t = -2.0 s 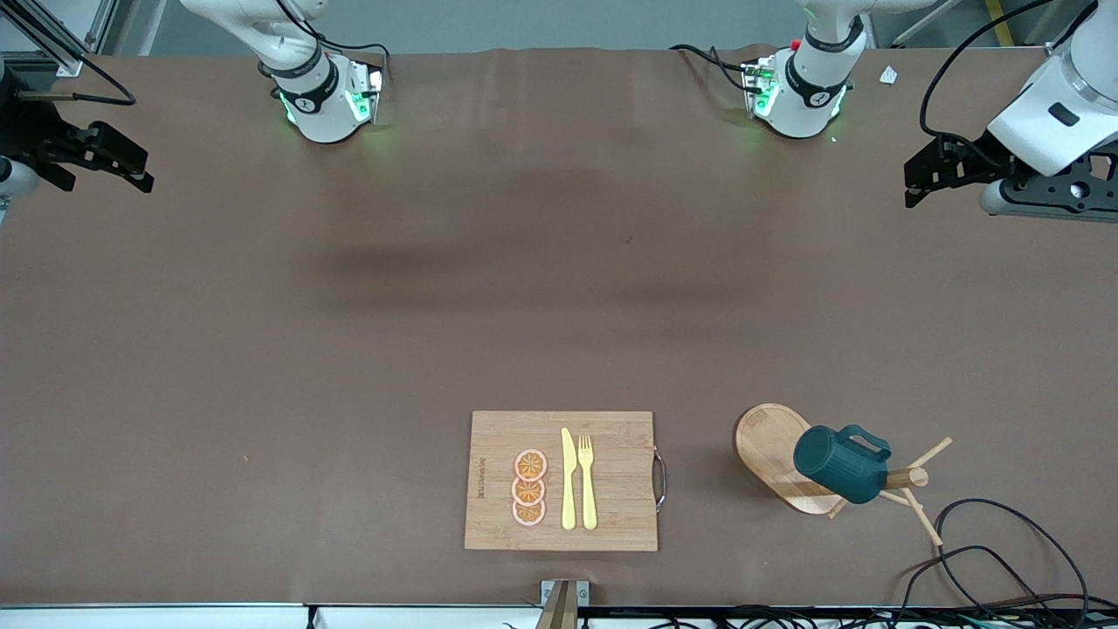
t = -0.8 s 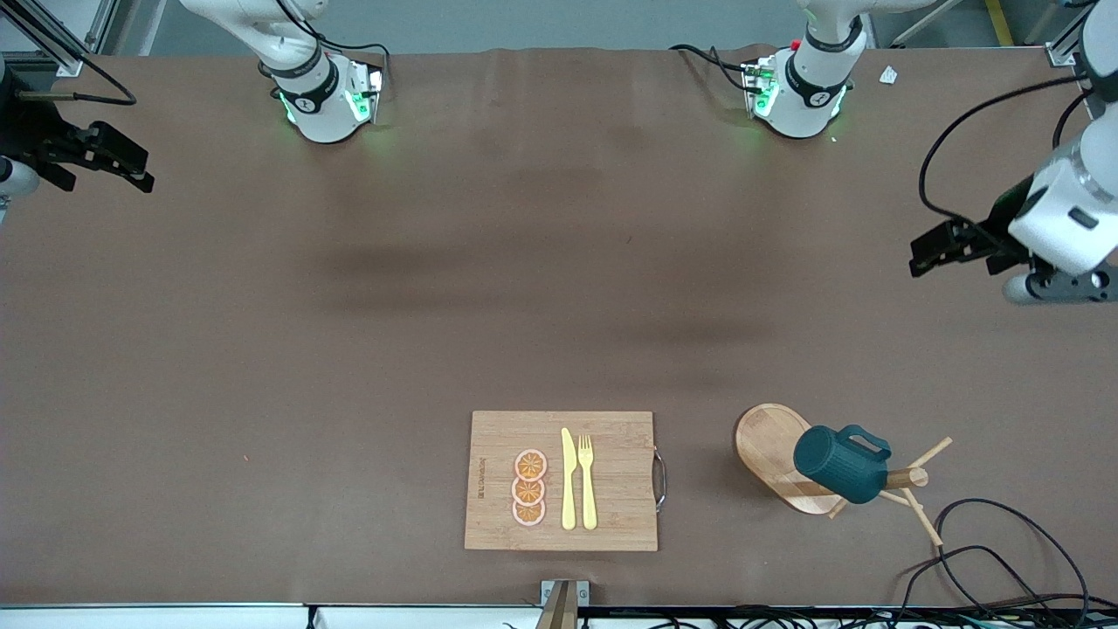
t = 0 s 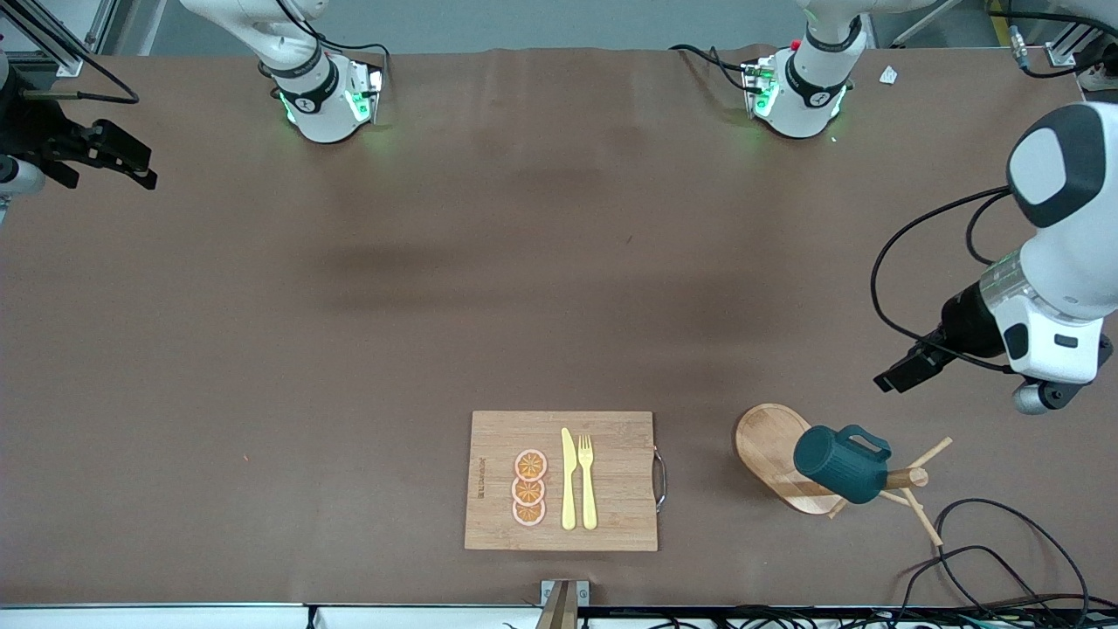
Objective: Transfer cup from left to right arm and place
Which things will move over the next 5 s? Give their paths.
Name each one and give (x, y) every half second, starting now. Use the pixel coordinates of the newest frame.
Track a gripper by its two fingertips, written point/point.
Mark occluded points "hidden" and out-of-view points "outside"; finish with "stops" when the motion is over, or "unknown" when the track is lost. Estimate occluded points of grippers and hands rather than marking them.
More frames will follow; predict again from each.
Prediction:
dark teal cup: (842, 463) (842, 463) (842, 463) (842, 463) (842, 463) (840, 464) (838, 470) (839, 474) (840, 476) (810, 461) (731, 421)
robot's left gripper: (881, 384)/(920, 350) (877, 408)/(888, 363) (893, 434)/(884, 385) (888, 456)/(876, 408) (872, 478)/(859, 428) (861, 490)/(848, 440) (847, 495)/(835, 446) (845, 494)/(835, 452) (849, 497)/(837, 455) (826, 483)/(817, 441) (723, 441)/(737, 405)

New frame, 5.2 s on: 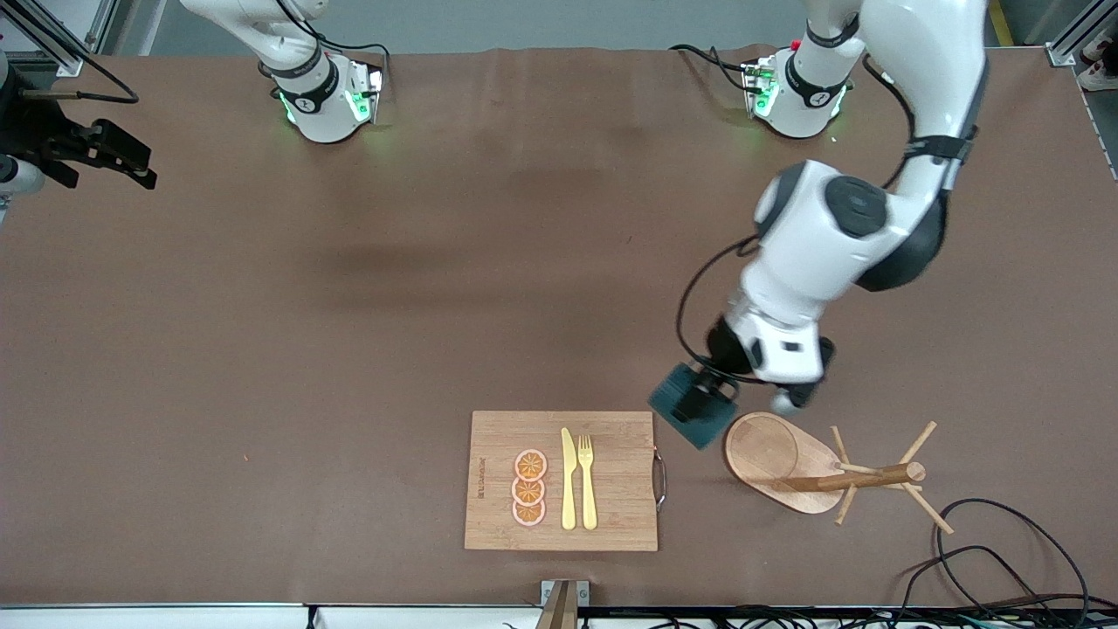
dark teal cup: (693, 404) (612, 344) (578, 294) (569, 275) (568, 294) (561, 307) (557, 303) stops
robot's left gripper: (677, 416)/(700, 384) (578, 345)/(613, 320) (551, 298)/(585, 274) (545, 277)/(578, 255) (548, 300)/(582, 282) (542, 311)/(577, 297) (525, 294)/(568, 280) (529, 234)/(568, 213) (530, 206)/(569, 175) (611, 233)/(653, 189) (697, 299)/(744, 253)
robot's right gripper: (78, 181)/(151, 182) (77, 181)/(150, 182) (75, 180)/(147, 182) (73, 180)/(146, 182) (73, 180)/(146, 182) (73, 180)/(146, 182) (73, 180)/(146, 182) (73, 180)/(146, 182) (73, 180)/(146, 182) (75, 180)/(148, 182) (132, 204)/(197, 204)

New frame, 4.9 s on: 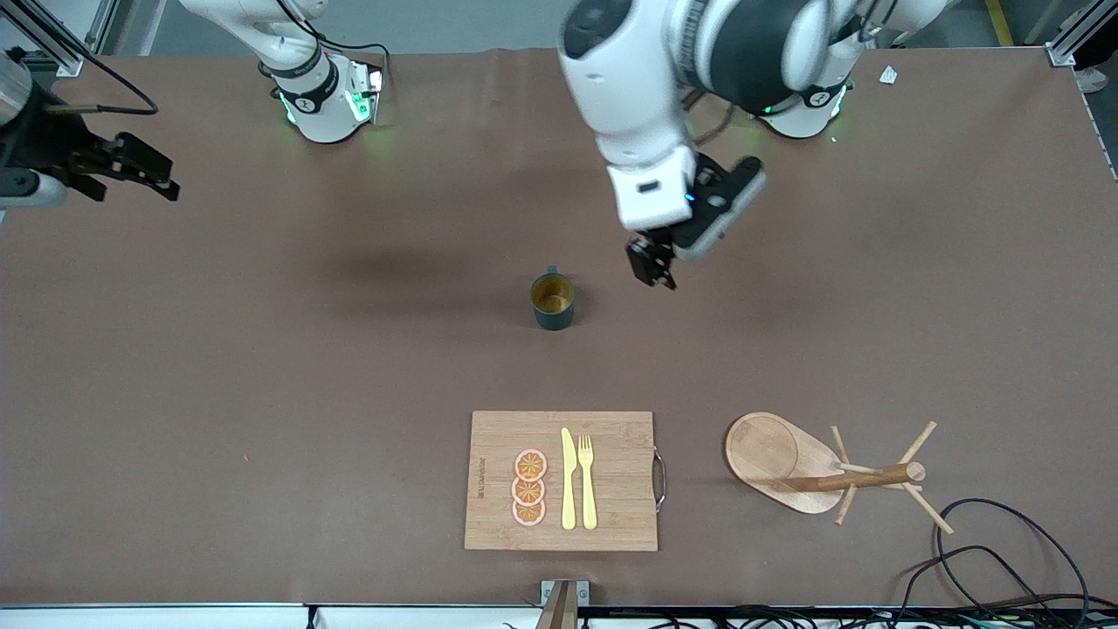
robot's left gripper: (670, 284)/(714, 237) (769, 303)/(828, 266) (904, 259)/(971, 240) (919, 234)/(991, 224) (934, 219)/(1008, 211) (933, 207)/(1009, 205) stops
robot's right gripper: (107, 195)/(175, 195) (210, 211)/(271, 218) (305, 236)/(362, 244) (384, 265)/(438, 269) (436, 284)/(486, 288) (472, 283)/(520, 289) (488, 296)/(534, 305) (503, 299)/(545, 307) (514, 293)/(550, 299) (532, 287)/(550, 289) (537, 291)/(539, 291)

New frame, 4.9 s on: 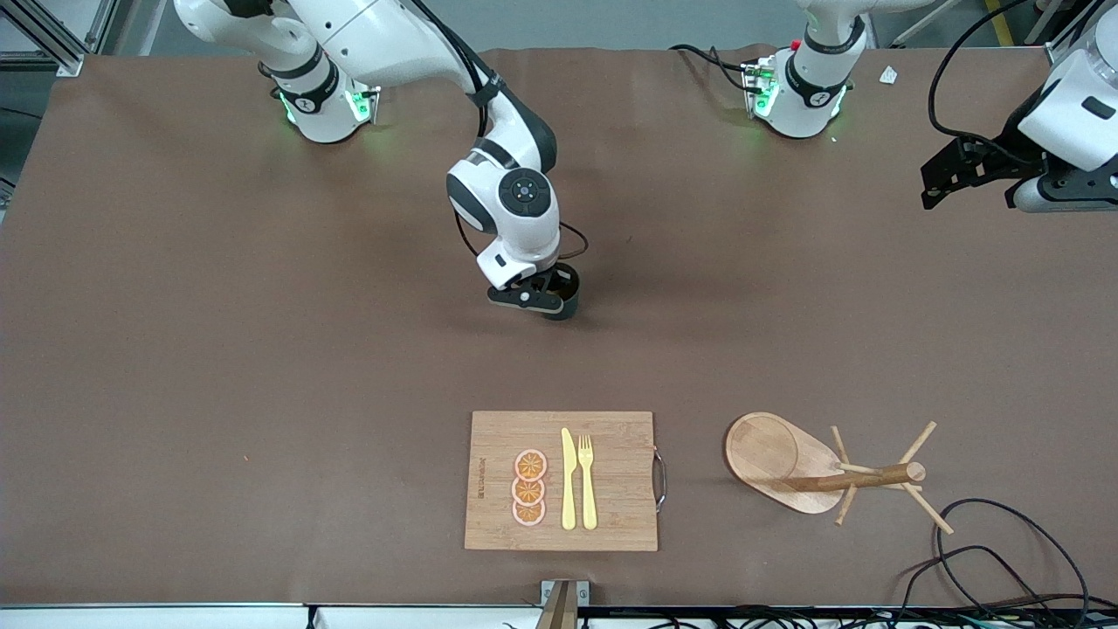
dark teal cup: (557, 292) (549, 288) (477, 283) (376, 281) (275, 279) (234, 291) (252, 315) (252, 320) stops
robot's right gripper: (537, 291)/(539, 291) (528, 287)/(531, 287) (445, 286)/(447, 286) (295, 282)/(298, 281) (217, 286)/(219, 284) (204, 301)/(205, 300) (231, 330)/(233, 328) (225, 339)/(237, 331) (209, 348)/(243, 325) (174, 345)/(221, 318) (102, 294)/(162, 281)

